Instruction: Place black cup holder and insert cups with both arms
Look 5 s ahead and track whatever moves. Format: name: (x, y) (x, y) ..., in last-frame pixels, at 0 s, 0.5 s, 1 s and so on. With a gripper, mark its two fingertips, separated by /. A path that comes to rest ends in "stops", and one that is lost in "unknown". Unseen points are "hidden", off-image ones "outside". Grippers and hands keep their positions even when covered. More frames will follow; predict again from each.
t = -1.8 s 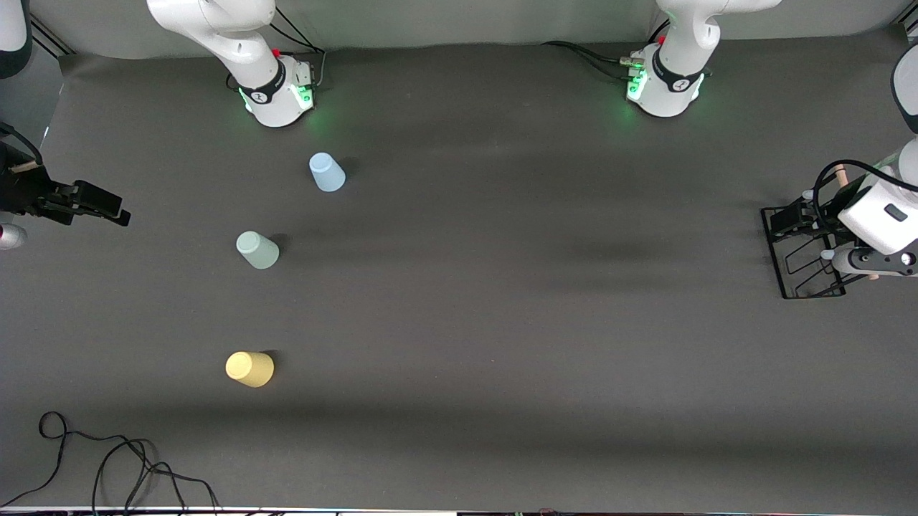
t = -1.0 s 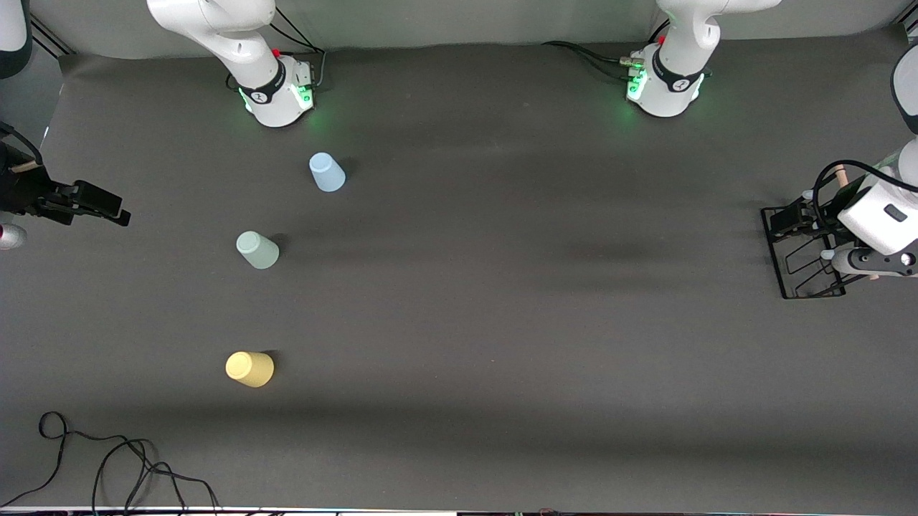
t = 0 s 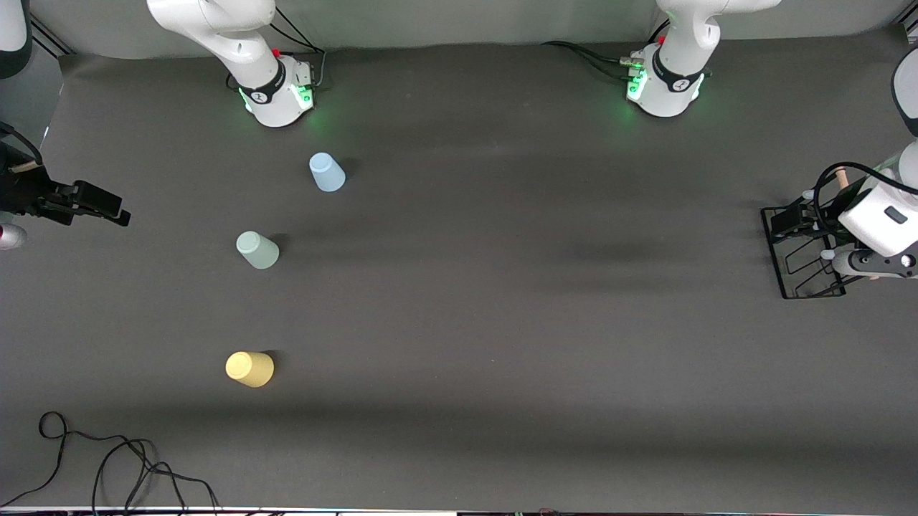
black wire cup holder with wooden handle: (823, 239) (823, 239) (823, 239) (823, 239) (823, 239) (823, 237) (824, 233) (730, 240) (608, 234) (536, 234) (467, 235)
robot's left gripper: (776, 238)/(835, 240) (800, 239)/(859, 241) (869, 236)/outside (892, 239)/outside (844, 238)/(880, 243) (850, 237)/(858, 237) (850, 232)/(858, 233) (772, 246)/(781, 246) (613, 238)/(622, 237) (494, 236)/(502, 235) (437, 232)/(445, 231)
robot's right gripper: (75, 220)/(127, 221) (75, 220)/(127, 221) (75, 220)/(127, 221) (76, 220)/(128, 221) (77, 221)/(129, 222) (78, 222)/(130, 223) (84, 222)/(136, 222) (146, 196)/(196, 192) (135, 179)/(182, 178) (182, 222)/(224, 221) (222, 252)/(260, 251)

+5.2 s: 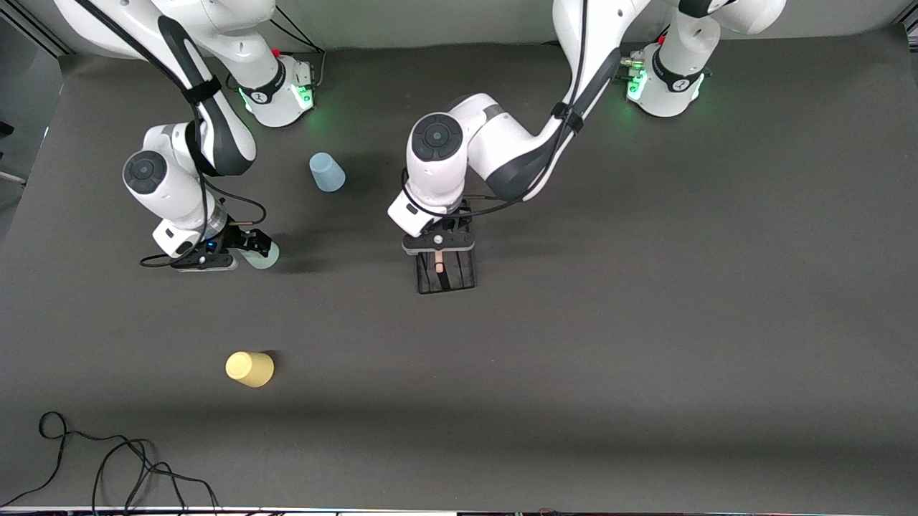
pale green cup: (257, 249) (257, 249) (245, 244) (192, 216) (193, 184) (322, 177) (396, 182) (413, 189) (413, 194) (415, 202) (417, 203)
robot's left gripper: (432, 231)/(441, 231) (444, 232)/(487, 228) (590, 206)/(647, 199) (752, 198)/(813, 200) (789, 234)/(848, 240) (783, 230)/(842, 236) stops
robot's right gripper: (228, 255)/(265, 254) (233, 249)/(268, 248) (237, 244)/(261, 243) (152, 207)/(185, 206) (154, 175)/(186, 181) (310, 161)/(336, 180) (386, 165)/(408, 186) (401, 175)/(420, 195) (400, 177)/(419, 196) (401, 188)/(419, 206) (395, 183)/(422, 212)

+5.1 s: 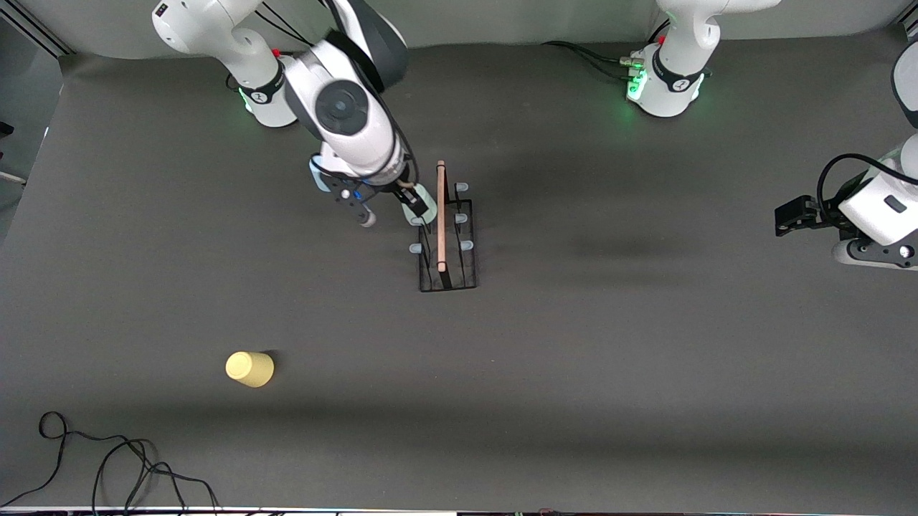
yellow cup: (250, 368) (250, 368) (250, 368) (250, 368) (250, 368) (250, 368) (230, 360) (234, 316) (293, 250) (378, 235) (409, 245)
robot's right gripper: (388, 177)/(416, 208) (288, 214)/(329, 236) (149, 308)/(197, 314) (176, 356)/(222, 358) (217, 376)/(257, 378) (228, 368)/(266, 370) (227, 362)/(256, 362) (166, 307)/(201, 308) (275, 239)/(307, 254) (378, 215)/(404, 237) (402, 229)/(424, 249)

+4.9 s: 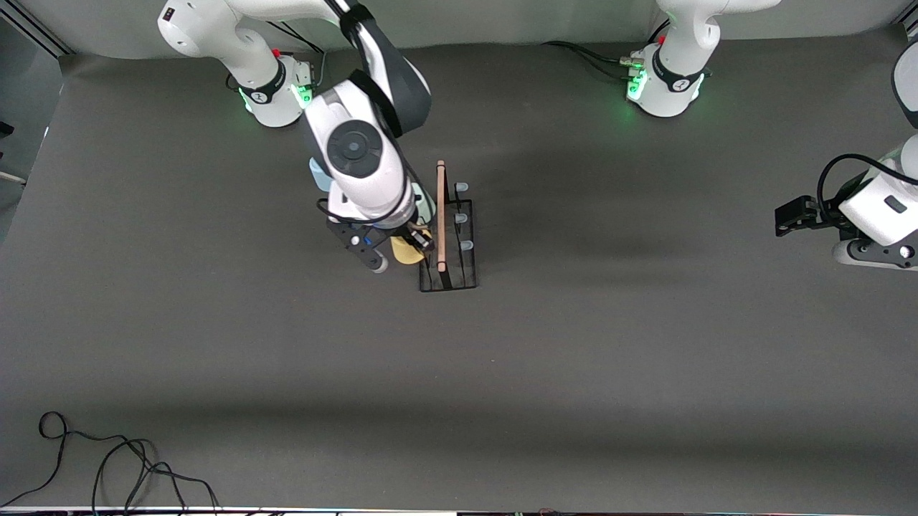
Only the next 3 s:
robot's right gripper: (399, 228)/(421, 248) (403, 235)/(424, 255) (405, 237)/(428, 262) (378, 218)/(408, 251) (287, 200)/(335, 219) (180, 210)/(232, 218) (83, 213)/(135, 212)

